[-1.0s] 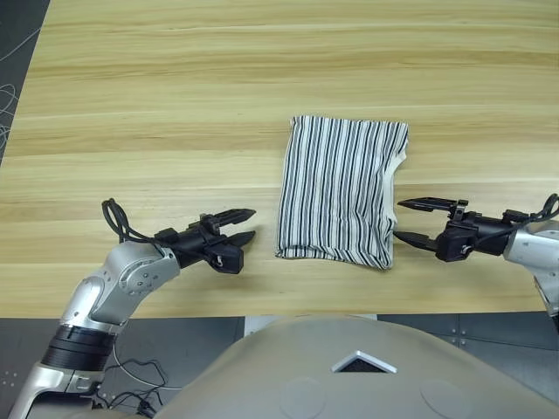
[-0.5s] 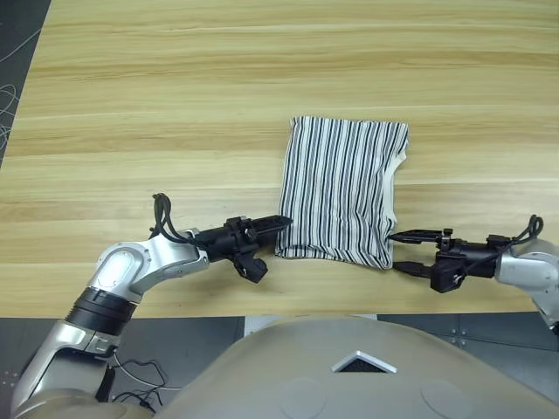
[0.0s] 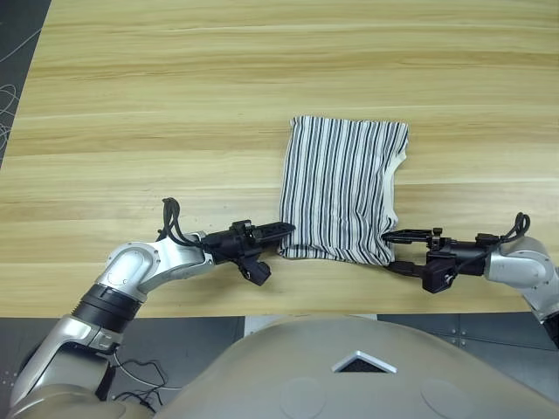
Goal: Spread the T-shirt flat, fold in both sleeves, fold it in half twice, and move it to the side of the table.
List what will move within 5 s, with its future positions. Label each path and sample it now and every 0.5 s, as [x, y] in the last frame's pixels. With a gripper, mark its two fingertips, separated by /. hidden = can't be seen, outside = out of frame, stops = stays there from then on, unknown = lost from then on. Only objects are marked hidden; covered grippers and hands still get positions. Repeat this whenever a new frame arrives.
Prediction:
striped T-shirt: [341, 190] [340, 190] [340, 189] [340, 189] [340, 189] [337, 188] [330, 186] [326, 197] [321, 208] [318, 200] [315, 192]
left gripper: [295, 227]/[286, 238] [294, 224]/[286, 234] [293, 221]/[286, 230] [292, 219]/[286, 228] [291, 218]/[286, 227] [284, 217]/[279, 225] [266, 218]/[263, 223] [261, 211]/[259, 218] [257, 204]/[256, 213] [244, 170]/[256, 182] [231, 136]/[257, 151]
right gripper: [381, 237]/[383, 265] [391, 231]/[389, 260] [401, 226]/[396, 255] [403, 225]/[397, 253] [380, 230]/[378, 255] [374, 234]/[374, 252] [372, 238]/[373, 245] [381, 210]/[381, 219] [390, 182]/[390, 192] [390, 142]/[384, 156] [390, 102]/[378, 120]

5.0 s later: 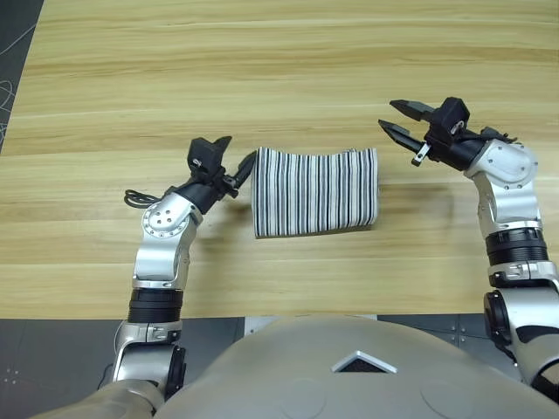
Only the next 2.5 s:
striped T-shirt: [315, 192] [306, 191] [361, 118] [495, 124] [522, 137] [522, 136]
left gripper: [231, 136]/[257, 151] [150, 83]/[183, 79] [151, 95]/[180, 89] [153, 110]/[182, 105] [155, 93]/[190, 90] [150, 60]/[192, 60]
right gripper: [390, 102]/[378, 120] [306, 166]/[307, 183] [375, 110]/[372, 119] [507, 130]/[502, 139] [526, 96]/[512, 101] [514, 23]/[487, 24]

